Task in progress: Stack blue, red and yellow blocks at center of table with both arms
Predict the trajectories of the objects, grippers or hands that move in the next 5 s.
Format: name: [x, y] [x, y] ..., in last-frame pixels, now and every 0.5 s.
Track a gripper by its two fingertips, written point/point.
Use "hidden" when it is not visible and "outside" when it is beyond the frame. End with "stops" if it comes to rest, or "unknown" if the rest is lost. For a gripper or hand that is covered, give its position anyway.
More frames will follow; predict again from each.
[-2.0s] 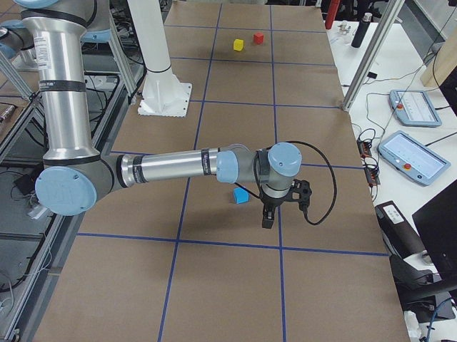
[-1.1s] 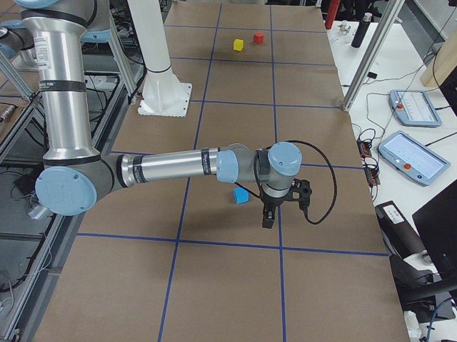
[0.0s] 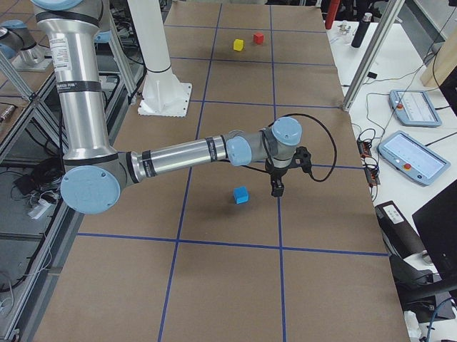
blue block: [241, 195] [241, 195] [241, 195] [241, 195] [241, 196] [255, 171] [275, 136] [272, 119] [265, 105] [259, 100] [256, 101]
robot's right gripper: [270, 174]/[274, 195] [250, 181]/[254, 201] [242, 179]/[247, 198] [238, 185]/[245, 203] [237, 188]/[243, 203] [244, 184]/[248, 194] [273, 136]/[277, 144] [276, 102]/[278, 109] [263, 97]/[264, 103] [258, 96]/[259, 103] [256, 97]/[256, 103]

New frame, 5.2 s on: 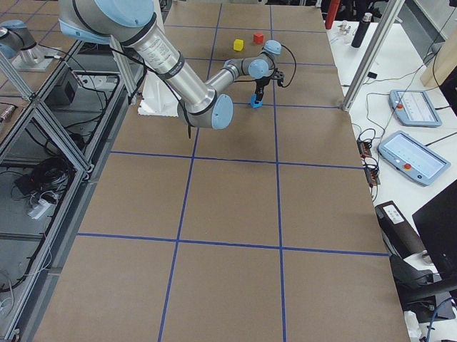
red block: [258, 38] [258, 38] [258, 38] [258, 38] [258, 38] [258, 38] [258, 38] [259, 37] [260, 42] [259, 56] [258, 70]
robot's left gripper: outside/[260, 1] outside/[263, 5] [265, 13]/[266, 19] [260, 20]/[265, 26] [256, 28]/[262, 34] [255, 31]/[260, 37] [255, 33]/[260, 39] [258, 35]/[260, 39] [264, 32]/[265, 36] [262, 44]/[263, 49] [257, 65]/[259, 71]
robot's right gripper: [256, 94]/[256, 103] [266, 85]/[266, 97] [278, 92]/[278, 106] [284, 104]/[286, 118] [286, 108]/[288, 122] [287, 109]/[288, 123] [287, 109]/[289, 123] [288, 111]/[290, 126] [295, 127]/[297, 144] [296, 163]/[301, 181] [287, 185]/[295, 205]

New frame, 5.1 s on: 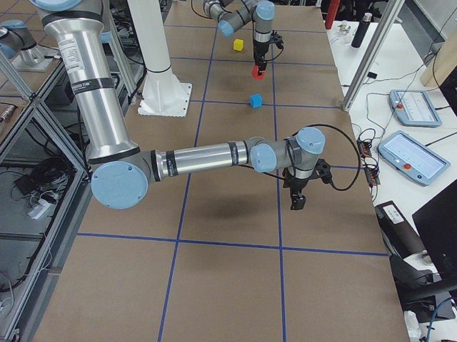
red block: [258, 73] [258, 79] [258, 85] [258, 91] stops
robot's left gripper: [257, 69]/[260, 74] [260, 79]/[264, 85] [257, 85]/[261, 91] [257, 88]/[261, 93] [256, 88]/[260, 94] [255, 89]/[259, 95] [255, 88]/[260, 95] [256, 85]/[263, 94] [259, 68]/[265, 77] [250, 42]/[249, 51] [245, 37]/[242, 44]

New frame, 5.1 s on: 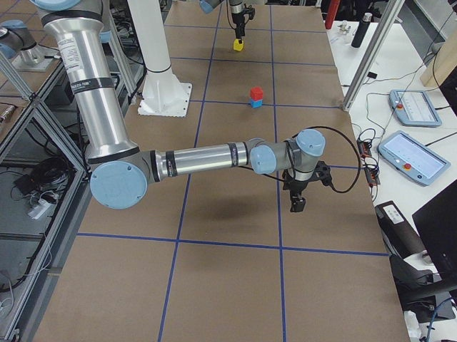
yellow block: [239, 45] [239, 45] [239, 45] [239, 45] [239, 43] [239, 40] [242, 41] [248, 50] [254, 60] [258, 70] [259, 80]
robot's left gripper: [244, 37]/[241, 44] [242, 37]/[239, 44] [242, 38]/[239, 45] [242, 39]/[239, 47] [242, 40]/[239, 48] [240, 42]/[239, 46] [247, 34]/[246, 37] [256, 34]/[258, 39] [256, 53]/[259, 58] [260, 69]/[264, 75] [261, 78]/[265, 83]

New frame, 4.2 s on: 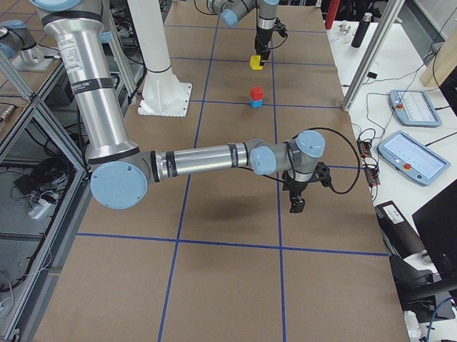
yellow block: [256, 63] [258, 73] [259, 81] [258, 82] [256, 84] stops
robot's left gripper: [258, 59]/[261, 65] [261, 73]/[265, 78] [261, 79]/[265, 84] [259, 81]/[263, 86] [257, 83]/[262, 88] [257, 83]/[262, 88] [257, 82]/[262, 88] [257, 79]/[264, 88] [259, 64]/[265, 72] [255, 34]/[255, 42] [263, 6]/[260, 15]
robot's right gripper: [285, 191]/[292, 211] [285, 192]/[292, 212] [285, 192]/[292, 212] [285, 192]/[292, 212] [285, 192]/[292, 212] [285, 192]/[292, 212] [285, 192]/[292, 212] [285, 192]/[292, 212] [286, 191]/[293, 211] [288, 196]/[295, 216] [286, 203]/[292, 225]

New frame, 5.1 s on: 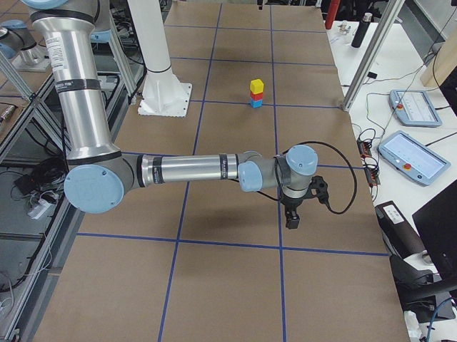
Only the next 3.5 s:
robot's left gripper: [264, 1]/[260, 10] outside outside outside stops
robot's right gripper: [284, 203]/[289, 226] [273, 211]/[276, 235] [266, 218]/[266, 243] [265, 218]/[264, 243] [265, 218]/[263, 244] [264, 217]/[261, 243] [262, 214]/[259, 240] [262, 213]/[259, 239]

